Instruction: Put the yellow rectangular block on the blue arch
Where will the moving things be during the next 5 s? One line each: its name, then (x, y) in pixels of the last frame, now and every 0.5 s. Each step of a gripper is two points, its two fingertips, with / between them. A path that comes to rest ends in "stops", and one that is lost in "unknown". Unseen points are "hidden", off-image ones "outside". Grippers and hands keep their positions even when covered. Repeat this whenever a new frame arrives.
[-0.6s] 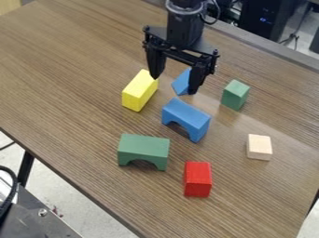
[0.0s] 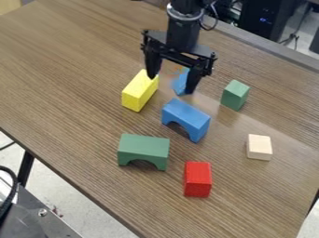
yellow rectangular block: (140, 90) (140, 90) (140, 90) (140, 90) (140, 90) (140, 90) (141, 89) (145, 84) (149, 80) (160, 91) (172, 102)
black robot gripper: (152, 79)/(188, 93) (141, 71)/(177, 85) (130, 64)/(165, 76) (119, 57)/(153, 67) (124, 62)/(158, 71) (133, 70)/(167, 79) (132, 75)/(164, 86) (136, 71)/(163, 80) (140, 67)/(162, 74) (153, 77)/(175, 87) (165, 87)/(187, 99)

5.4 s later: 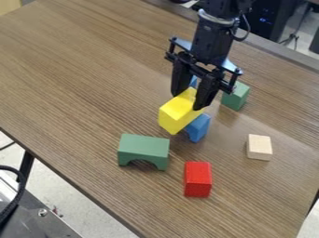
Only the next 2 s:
yellow rectangular block: (182, 110) (183, 107) (184, 102) stops
black robot gripper: (175, 95)/(196, 109) (177, 93)/(199, 105) (175, 91)/(200, 104) (168, 91)/(200, 107) (153, 66)/(187, 79)

